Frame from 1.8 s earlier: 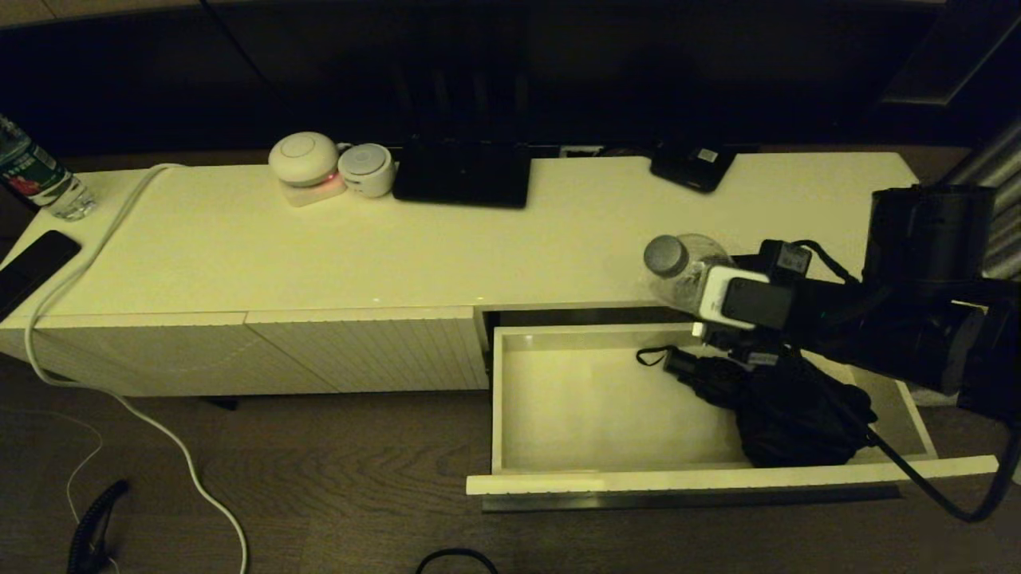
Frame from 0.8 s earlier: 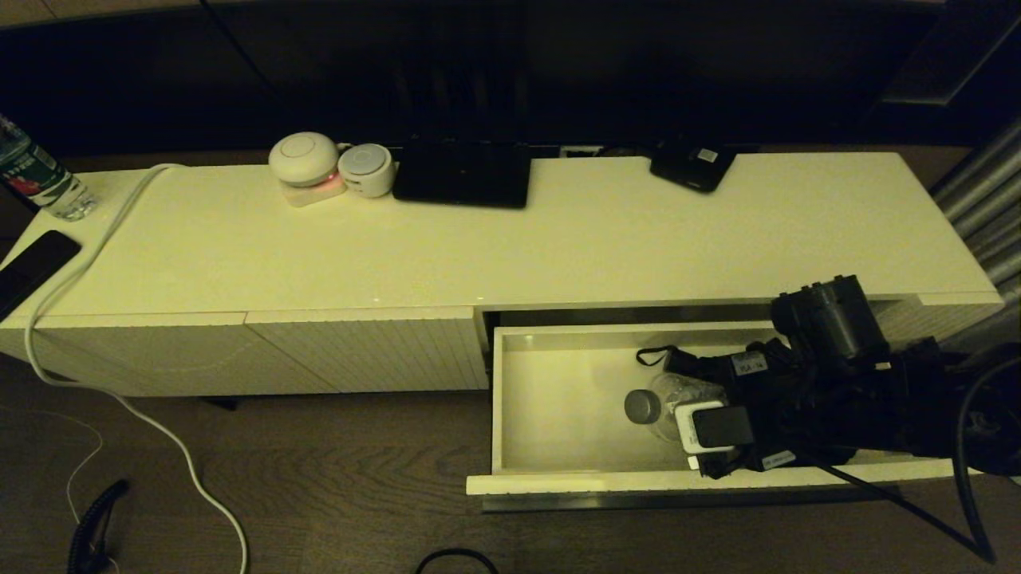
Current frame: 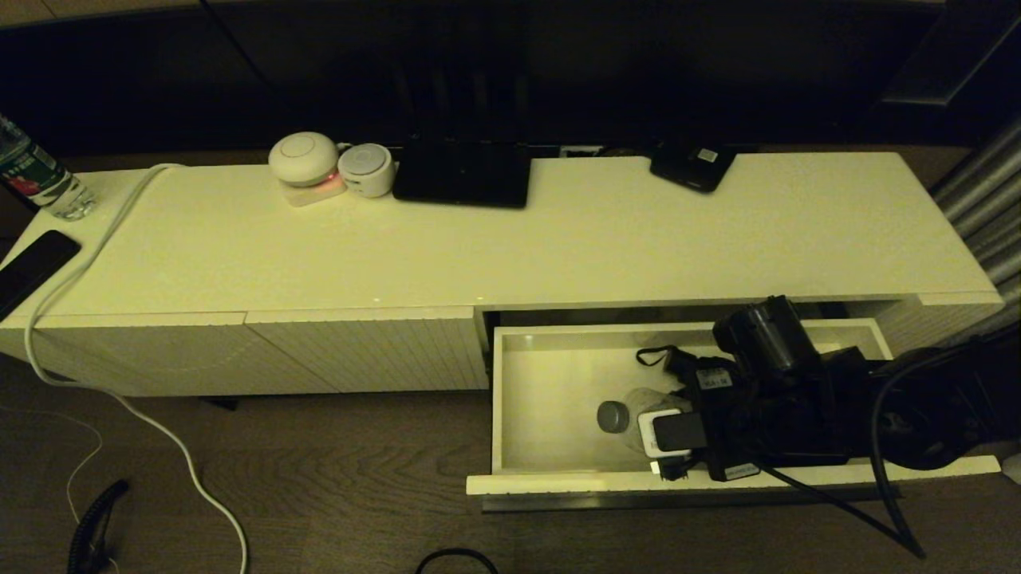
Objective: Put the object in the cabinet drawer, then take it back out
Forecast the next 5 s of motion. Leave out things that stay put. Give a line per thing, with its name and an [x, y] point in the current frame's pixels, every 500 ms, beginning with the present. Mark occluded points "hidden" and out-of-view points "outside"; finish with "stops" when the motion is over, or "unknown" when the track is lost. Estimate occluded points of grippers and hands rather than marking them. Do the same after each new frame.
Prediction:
clear plastic bottle with gray cap: [651, 419] [634, 418] [622, 415] [607, 419] [597, 422] [598, 431] [602, 436] [603, 438] [603, 438] [603, 438] [602, 428]
robot's right gripper: [680, 419] [665, 418] [648, 416] [654, 416] [657, 402] [683, 359] [787, 400] [853, 572] outside [784, 543] [767, 488]

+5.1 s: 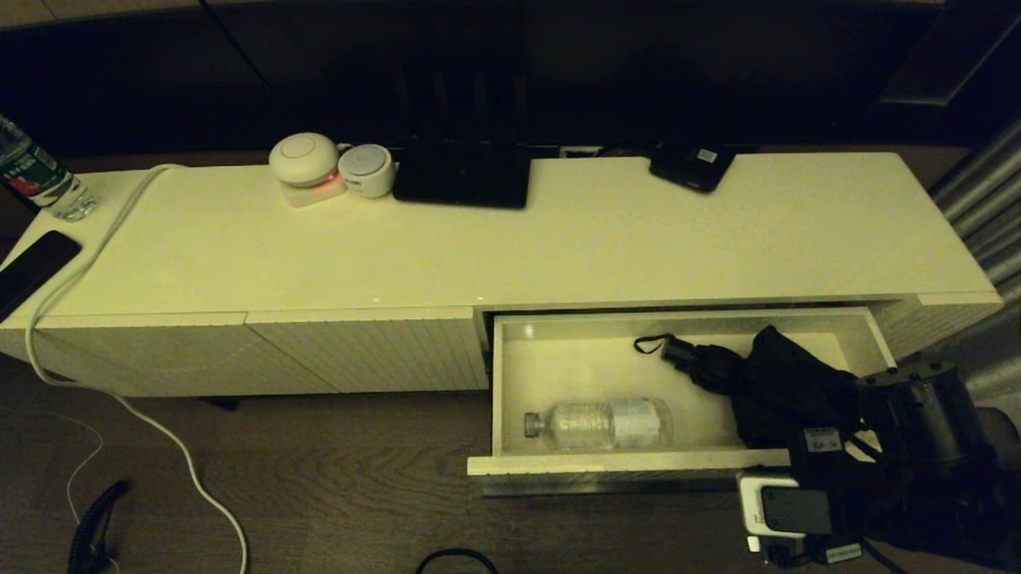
clear plastic bottle with gray cap: [601, 424] [597, 391] [594, 363] [592, 334] [587, 305] [589, 313] [590, 321] [590, 318] [589, 312] [586, 299] hidden
white cabinet drawer: [707, 397] [705, 388] [700, 363] [694, 337] [689, 320] [689, 321] [689, 322] [689, 322] [689, 322] [687, 313] [685, 306]
black folded umbrella: [777, 389] [774, 380] [765, 352] [756, 322] [748, 303] [748, 304] [748, 304] [748, 305] [748, 305] [744, 292] hidden
robot's right gripper: [763, 477] [752, 465] [728, 420] [708, 370] [695, 349] [693, 355] [729, 390] [731, 416] [699, 367] [686, 350] [675, 333]

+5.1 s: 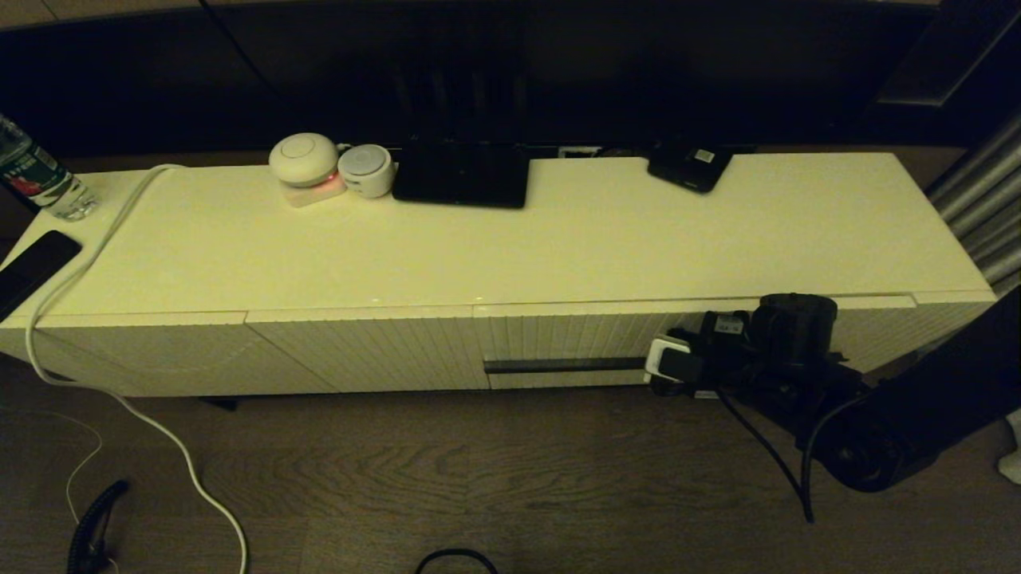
robot's right gripper: [675, 331] [684, 345] [730, 393] [789, 446] [744, 472] [712, 449] [698, 439] [696, 444] [686, 417] [679, 402] [679, 392]

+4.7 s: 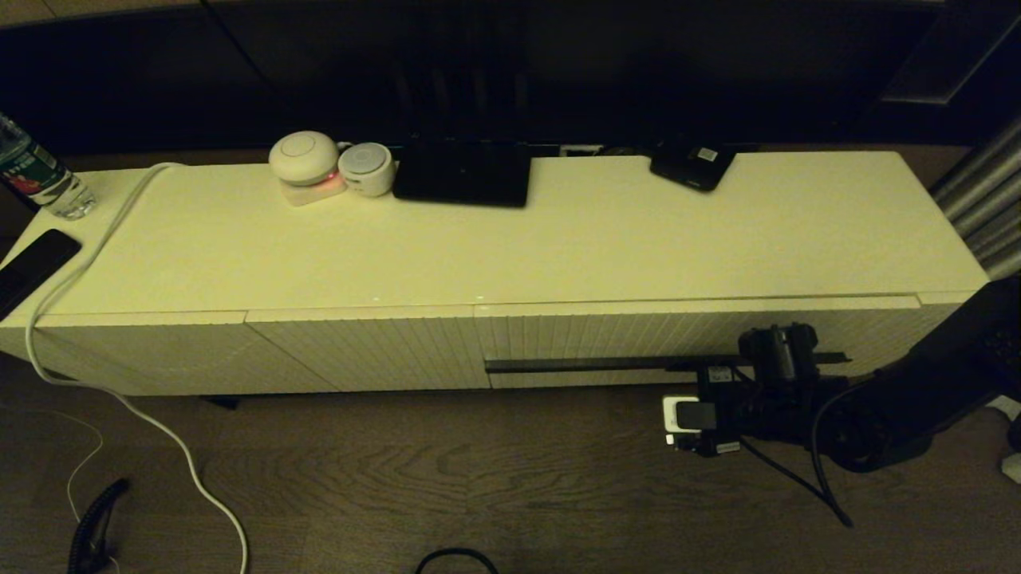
clear plastic bottle with gray cap: hidden hidden hidden hidden hidden hidden [589, 316] [594, 355] [594, 348] [592, 334] [594, 352]
white cabinet drawer: [684, 305] [684, 305] [684, 305] [684, 305] [684, 305] [686, 313] [693, 333] [697, 349] stops
black folded umbrella: hidden hidden hidden hidden hidden hidden [754, 317] [761, 336] stops
robot's right gripper: [677, 400] [679, 386] [684, 383] [687, 390] [689, 397] [696, 421] [707, 452] [726, 471] [779, 462] [858, 460] [800, 427]

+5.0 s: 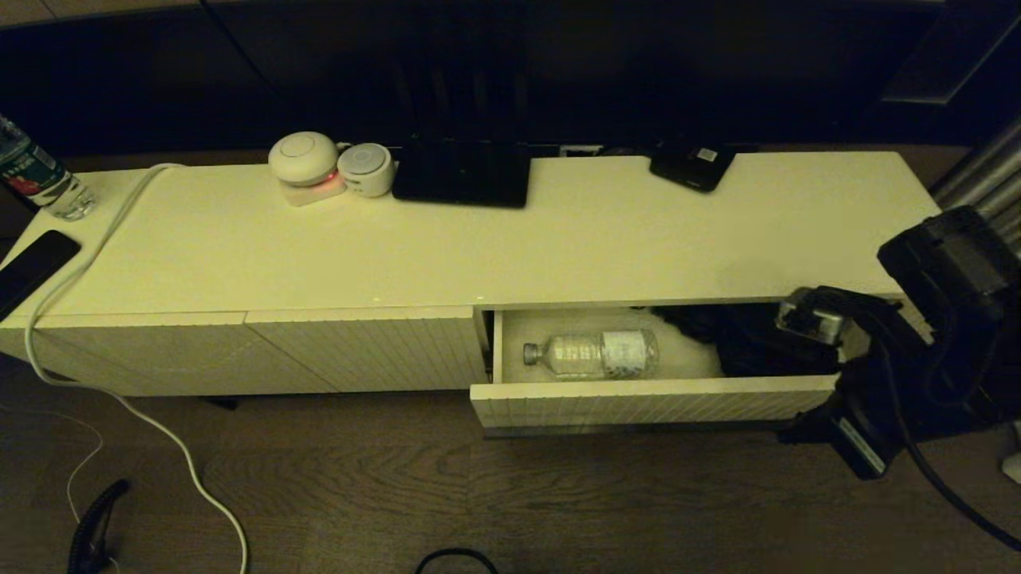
clear plastic bottle with gray cap: [594, 352] [594, 350] [594, 348] [594, 350] [595, 355] [596, 361] [596, 366] [597, 376] stops
white cabinet drawer: [697, 349] [697, 349] [697, 349] [699, 355] [700, 363] [701, 366] stops
black folded umbrella: [761, 336] [761, 336] [761, 336] [763, 344] [766, 353] [767, 358] stops
robot's right gripper: [800, 427] [734, 369] [727, 359] [730, 369] [755, 408] [785, 455] [787, 405] [749, 378] [720, 377] [714, 371] [725, 383]

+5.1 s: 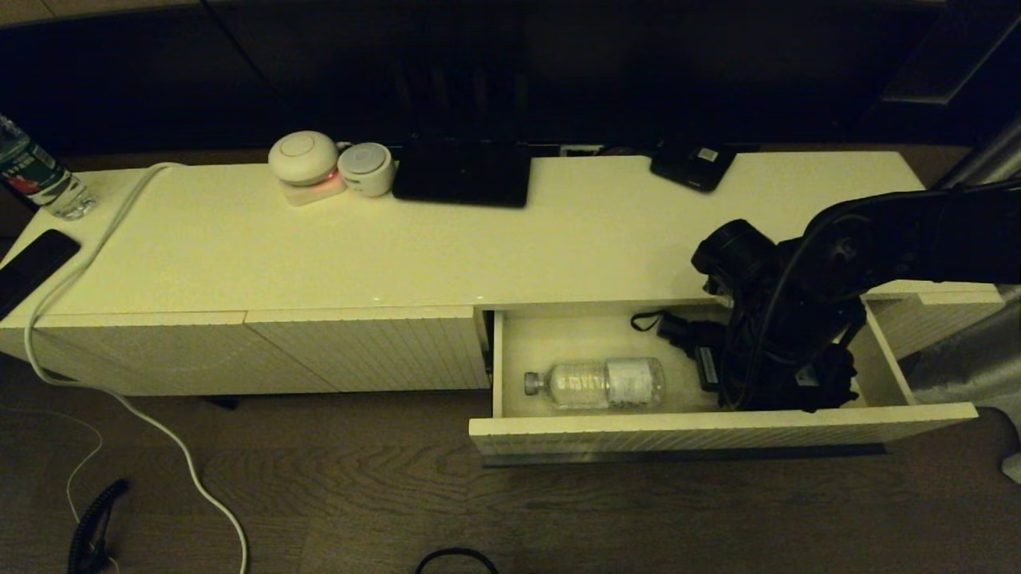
clear plastic bottle with gray cap: [598, 383] [598, 387] [598, 391] [602, 415] [605, 442] stops
white cabinet drawer: [702, 371] [704, 378] [705, 384] [710, 405] stops
black folded umbrella: [769, 364] [771, 370] [774, 376] [781, 397] stops
robot's right gripper: [727, 389] [727, 411] [739, 437] [755, 472] [765, 490] [778, 427] [877, 395] [951, 354] [920, 377] [870, 382] [855, 383]

